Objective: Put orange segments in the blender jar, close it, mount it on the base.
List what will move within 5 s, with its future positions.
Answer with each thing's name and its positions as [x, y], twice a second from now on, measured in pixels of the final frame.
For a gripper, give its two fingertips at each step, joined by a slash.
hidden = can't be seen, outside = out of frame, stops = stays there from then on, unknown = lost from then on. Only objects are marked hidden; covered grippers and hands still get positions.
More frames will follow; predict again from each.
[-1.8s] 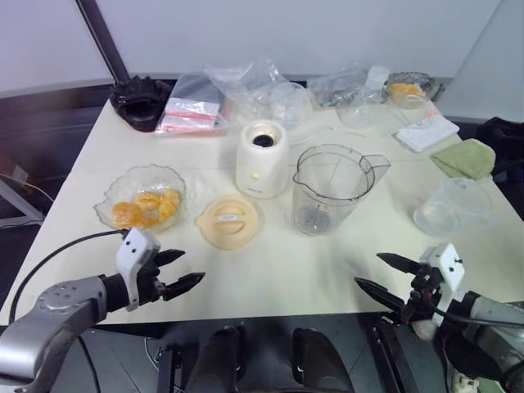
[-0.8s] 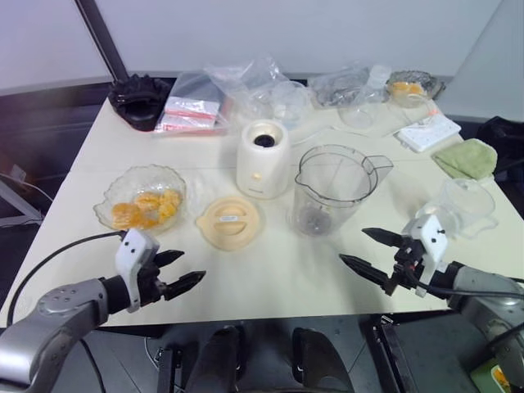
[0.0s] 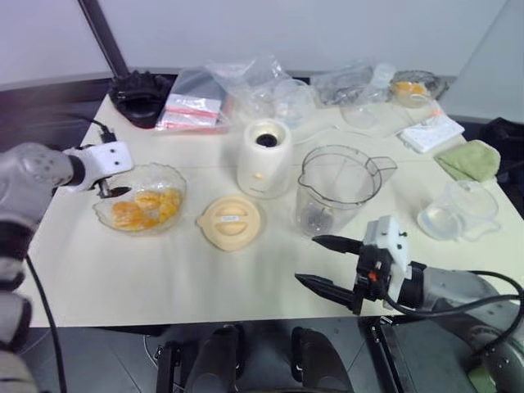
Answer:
peeled orange segments: [150, 201] [153, 196] [153, 196] [154, 196] [156, 195] [159, 184] stops
left gripper: [124, 170]/[132, 189] [142, 182]/[146, 200] [147, 185]/[158, 202] [149, 190]/[157, 200] [151, 194]/[156, 198] [151, 181]/[157, 185] [147, 180]/[157, 187] [143, 180]/[157, 189] [146, 182]/[165, 191] [150, 184]/[171, 190] [152, 183]/[168, 186]
right gripper: [294, 275]/[311, 238] [301, 272]/[321, 239] [302, 270]/[324, 239] [304, 269]/[327, 239] [306, 268]/[329, 238] [308, 266]/[332, 235] [312, 260]/[336, 230] [315, 253]/[340, 224] [318, 247]/[342, 216] [323, 246]/[348, 213] [327, 247]/[352, 214]

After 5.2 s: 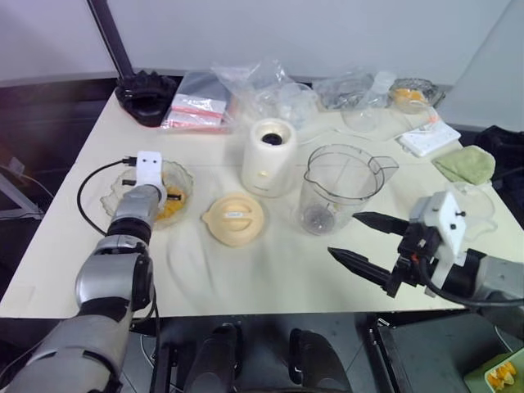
peeled orange segments: [159, 183] [139, 177] [152, 159] [273, 67] [352, 142] [323, 219] [320, 219] [318, 219] [314, 219] [311, 218] [308, 218]
clear blender jar: [337, 190] [337, 190] [337, 190] [340, 190] [336, 189] [337, 189] [333, 188] [331, 188] [326, 187] [322, 186] [320, 186]
peach blender lid: [235, 219] [235, 219] [235, 219] [237, 219] [235, 219] [235, 219] [232, 220] [231, 221] [228, 222] [225, 222] [222, 223]
translucent measuring cup: [456, 212] [456, 212] [456, 212] [459, 213] [455, 210] [456, 210] [454, 209] [450, 205] [445, 203] [441, 200] [437, 199]
left gripper: [154, 183]/[163, 185] [134, 176]/[144, 179] [156, 155]/[161, 159] [275, 62]/[280, 68] [359, 140]/[363, 146] [354, 152]/[363, 183] [287, 89]/[309, 113] [240, 174]/[256, 200] [252, 188]/[269, 216] stops
right gripper: [327, 248]/[352, 214] [332, 251]/[357, 218] [341, 245]/[365, 213] [375, 237]/[407, 211] [384, 235]/[420, 214] [387, 239]/[426, 219] [429, 232]/[481, 228] [468, 228]/[516, 223] [468, 228]/[509, 221] [461, 217]/[496, 209] [455, 214]/[481, 206]

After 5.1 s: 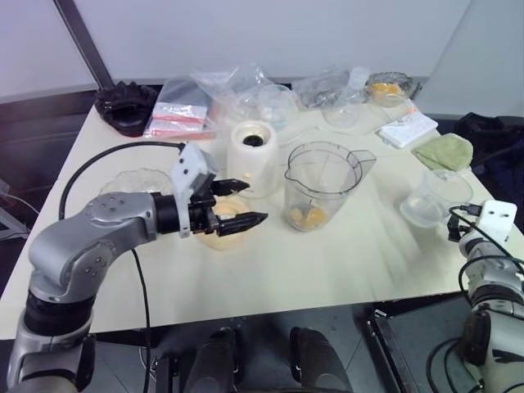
translucent measuring cup: [436, 199] [436, 199] [437, 189] [443, 141] [410, 113] [373, 102] [369, 107] [365, 112] [361, 117] [391, 106] [438, 93]
left gripper: [250, 186]/[268, 215] [253, 185]/[271, 215] [255, 182]/[272, 212] [256, 175]/[270, 206] [248, 170]/[263, 199] [240, 164]/[255, 192] [240, 163]/[255, 191] [240, 163]/[255, 191] [241, 162]/[256, 191] [241, 164]/[256, 192] [242, 167]/[256, 195]
right gripper: [454, 214]/[478, 206] [457, 207]/[470, 200] [462, 191]/[467, 187] [471, 144]/[476, 140] [442, 113]/[447, 108] [409, 89]/[413, 84] [401, 86]/[406, 81] [393, 83]/[398, 78] [385, 87]/[390, 82] [416, 92]/[421, 87] [464, 103]/[470, 98]

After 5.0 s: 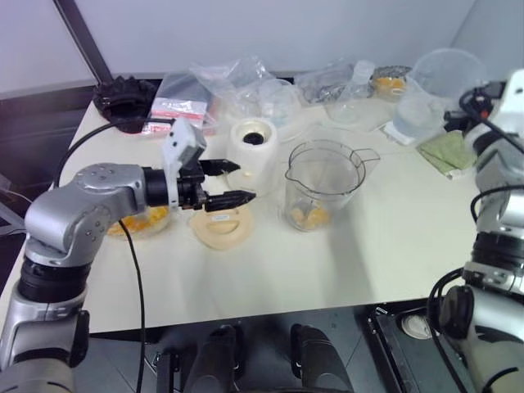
peach blender lid: [222, 222] [219, 223] [219, 223] [217, 224] [221, 223] [227, 221] [228, 221] [238, 204] [283, 124] [323, 120] [337, 144]
translucent measuring cup: [438, 93] [426, 169] [405, 179] [401, 181] [406, 184] [414, 187] stops
left gripper: [242, 167]/[256, 195] [228, 181]/[249, 205] [230, 188]/[250, 211] [224, 189]/[243, 213] [206, 194]/[218, 220] [227, 201]/[231, 223] [232, 211]/[233, 227] [241, 194]/[243, 205] [285, 110]/[289, 126] [325, 105]/[328, 123] [340, 130]/[342, 146]
right gripper: [464, 103]/[470, 98] [444, 179]/[449, 175] [427, 187]/[436, 183] [415, 197]/[440, 196] [407, 209]/[441, 210] [374, 230]/[415, 210] [363, 216]/[398, 188] [356, 217]/[389, 190] [362, 211]/[396, 188] [365, 211]/[400, 189] [365, 216]/[403, 195]

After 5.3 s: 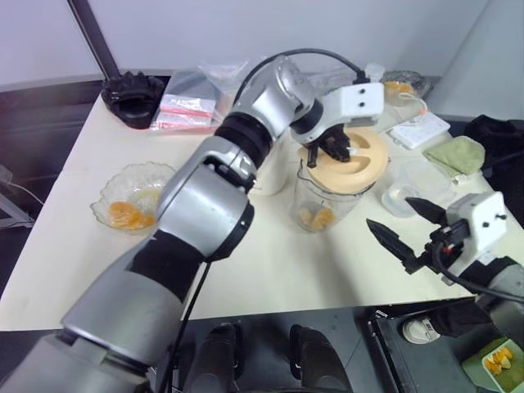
peeled orange segments: [316, 217] [315, 217] [314, 217] [314, 217] [314, 217] [316, 218] [317, 219] [317, 219] [316, 219] [315, 219] [332, 160]
clear blender jar: [330, 186] [328, 186] [326, 183] [327, 185] [328, 186] [329, 187] [330, 188] [330, 188] [329, 188] [327, 188] [344, 120]
peach blender lid: [346, 159] [340, 158] [332, 160] [331, 166] [332, 169] [333, 171] [336, 171] [335, 172] [333, 174] [330, 171] [349, 93]
translucent measuring cup: [416, 188] [413, 187] [414, 187] [414, 187] [414, 187] [414, 188] [416, 190] [416, 189] [415, 188] [414, 186] [407, 181]
left gripper: [349, 145]/[350, 160] [343, 145]/[344, 159] [334, 148]/[337, 161] [334, 156]/[336, 169] [336, 159]/[338, 172] [337, 160]/[339, 173] [340, 160]/[344, 172] [342, 157]/[351, 171] [344, 152]/[358, 171] [355, 32]/[386, 62] [240, 140]/[267, 162]
right gripper: [366, 219]/[405, 198] [365, 217]/[403, 197] [364, 216]/[401, 196] [359, 214]/[394, 196] [357, 197]/[390, 179] [362, 183]/[375, 169] [365, 180]/[373, 170] [365, 179]/[373, 170] [365, 178]/[372, 169] [363, 175]/[370, 167] [382, 117]/[388, 110]

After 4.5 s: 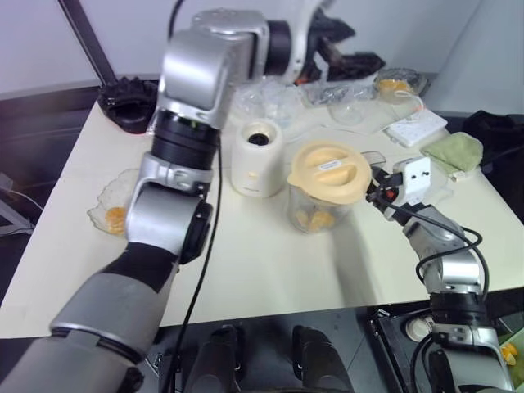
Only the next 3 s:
peeled orange segments: [315, 219] [332, 160] [289, 108] [257, 115] [254, 130] [254, 133] [253, 135]
clear blender jar: [327, 188] [344, 120] [299, 62] [260, 73] [255, 90] [255, 95] [252, 98]
peach blender lid: [330, 171] [349, 93] [305, 17] [263, 24] [256, 45] [254, 51] [251, 53]
translucent measuring cup: [414, 186] [407, 181] stops
left gripper: [355, 32]/[386, 62] [240, 140]/[267, 162] [207, 155]/[238, 172] [187, 152]/[222, 167] [185, 151]/[220, 165] stops
right gripper: [363, 175]/[370, 167] [382, 117]/[388, 110] [343, 52]/[349, 46] [303, 58]/[309, 53] [295, 75]/[301, 71] [293, 80]/[299, 75] [290, 83]/[296, 78]

